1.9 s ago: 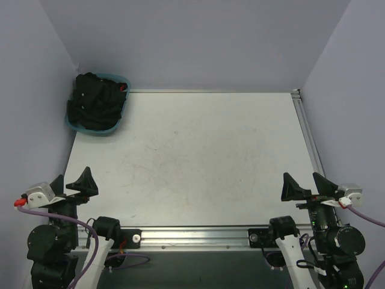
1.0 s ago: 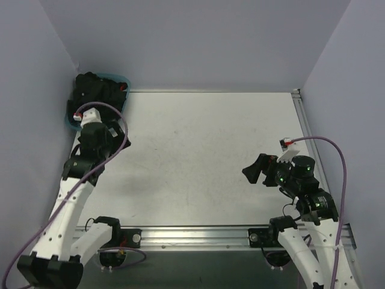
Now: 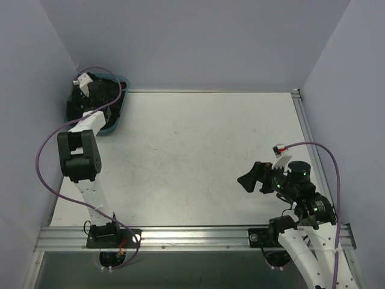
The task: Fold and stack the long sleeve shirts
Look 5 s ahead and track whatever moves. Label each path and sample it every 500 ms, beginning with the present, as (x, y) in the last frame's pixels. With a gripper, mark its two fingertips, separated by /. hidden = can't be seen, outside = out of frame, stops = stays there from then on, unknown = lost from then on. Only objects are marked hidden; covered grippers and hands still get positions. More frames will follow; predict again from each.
black long sleeve shirt: (96, 102) (123, 66) (164, 136) (162, 155) (162, 155) (162, 155) (162, 155) (164, 155) (176, 149) (181, 153) (182, 153)
robot's left gripper: (103, 100)/(103, 100) (116, 30)/(116, 30) (151, 114)/(160, 115) (134, 163)/(149, 158) (126, 144)/(139, 134) (127, 139)/(137, 132) (121, 143)/(131, 135) (134, 132)/(134, 132) (178, 95)/(178, 95) (135, 118)/(153, 114) (149, 177)/(165, 175)
robot's right gripper: (238, 179)/(256, 177) (243, 175)/(263, 172) (250, 178)/(272, 174) (229, 182)/(249, 178) (193, 163)/(213, 161) (182, 158)/(201, 157) (182, 161)/(200, 160) (185, 165)/(203, 164) (196, 158)/(215, 158) (208, 158)/(228, 158) (200, 155)/(213, 156)

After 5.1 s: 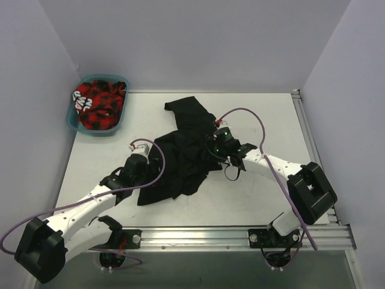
black long sleeve shirt: (182, 153) (192, 146) (201, 137) (203, 149) (203, 152) (203, 152) (203, 153) (203, 153) (199, 154) (198, 147) (198, 136)
robot's left gripper: (149, 179)/(165, 177) (151, 155)/(151, 155) (133, 105)/(134, 105) (129, 122)/(150, 121) (128, 167)/(147, 161) (140, 166)/(150, 157) (144, 162)/(148, 157) (142, 151)/(142, 151) (137, 151)/(137, 151) (126, 122)/(126, 122) (107, 104)/(107, 104)
robot's right gripper: (202, 155)/(210, 156) (233, 130)/(235, 131) (272, 128)/(274, 129) (243, 138)/(265, 141) (222, 181)/(242, 177) (236, 168)/(257, 171) (240, 165)/(260, 171) (248, 158)/(265, 167) (242, 156)/(248, 160) (262, 126)/(263, 127) (287, 113)/(289, 114)

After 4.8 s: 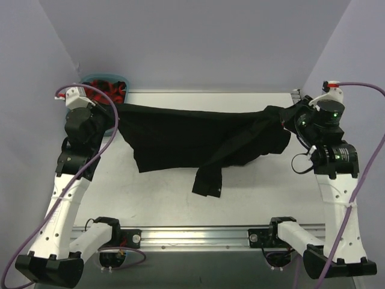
black long sleeve shirt: (202, 138) (193, 132) (195, 130) (197, 131) (193, 149) (195, 154) (201, 154) stops
robot's left gripper: (114, 105)/(114, 105) (65, 93)/(65, 93) (81, 72)/(81, 72) (79, 79)/(79, 79) (32, 94)/(32, 94) (103, 76)/(103, 76) (126, 102)/(142, 98) (133, 107)/(154, 105) (139, 166)/(158, 164) (143, 160)/(162, 157) (150, 151)/(168, 149)
robot's right gripper: (282, 111)/(283, 112) (316, 112)/(318, 113) (311, 85)/(313, 86) (305, 91)/(307, 92) (339, 113)/(341, 113) (288, 77)/(289, 77) (249, 84)/(266, 89) (227, 139)/(244, 138) (207, 202)/(218, 195) (206, 190)/(213, 187) (208, 191)/(212, 190)

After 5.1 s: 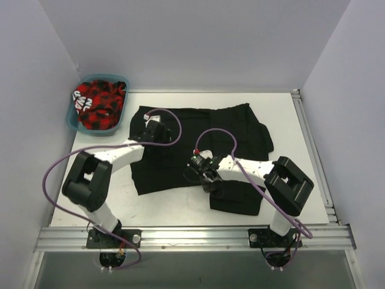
robot's left gripper: (151, 152)/(169, 150) (149, 152)/(166, 149) (147, 150)/(164, 146) (138, 142)/(157, 136) (139, 152)/(157, 148) (142, 172)/(160, 167) (143, 176)/(160, 171) (143, 176)/(161, 171) (143, 177)/(160, 172) (144, 176)/(161, 171) (142, 173)/(159, 167)
robot's right gripper: (210, 191)/(211, 190) (217, 195)/(219, 194) (225, 184)/(226, 183) (197, 187)/(204, 183) (222, 159)/(239, 161) (226, 174)/(242, 179) (226, 176)/(241, 181) (231, 176)/(243, 180) (235, 169)/(236, 169) (245, 73)/(250, 75) (244, 119)/(263, 124)

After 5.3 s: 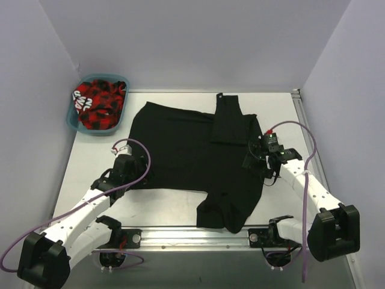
black long sleeve shirt: (201, 157) (200, 156) (200, 155) (200, 155) (200, 155) (200, 156) (200, 156) (199, 153) (201, 150) stops
robot's left gripper: (137, 182)/(154, 175) (131, 184)/(145, 174) (126, 186)/(141, 174) (124, 186)/(136, 177) (134, 181)/(134, 181) (133, 183)/(133, 183) (132, 184)/(132, 184) (128, 178)/(128, 178) (130, 163)/(130, 163) (133, 157)/(133, 157) (128, 153)/(137, 148)
robot's right gripper: (244, 168)/(257, 173) (246, 165)/(258, 172) (250, 152)/(263, 162) (252, 172)/(268, 183) (253, 176)/(269, 188) (253, 186)/(268, 197) (255, 195)/(257, 197) (260, 183)/(262, 184) (260, 156)/(261, 157) (253, 149)/(255, 150) (250, 140)/(258, 144)

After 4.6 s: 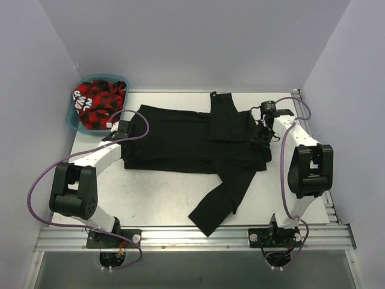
black long sleeve shirt: (202, 149) (201, 149) (201, 149) (201, 149) (201, 149) (201, 149) (200, 147) (200, 147) (199, 143) (197, 139) (197, 138)
robot's left gripper: (133, 157)/(133, 157) (125, 152)/(138, 144) (157, 163)/(176, 166) (186, 207)/(198, 225) (205, 213)/(214, 232) (209, 218)/(214, 229) (203, 205)/(209, 214) (204, 203)/(204, 203) (209, 171)/(209, 171) (207, 121)/(207, 121) (205, 118)/(205, 118)
robot's right gripper: (253, 148)/(254, 149) (248, 137)/(262, 143) (245, 156)/(266, 163) (238, 182)/(259, 187) (237, 184)/(257, 189) (237, 184)/(257, 189) (237, 183)/(257, 188) (238, 184)/(258, 189) (239, 182)/(259, 187) (235, 174)/(255, 176) (223, 152)/(241, 151)

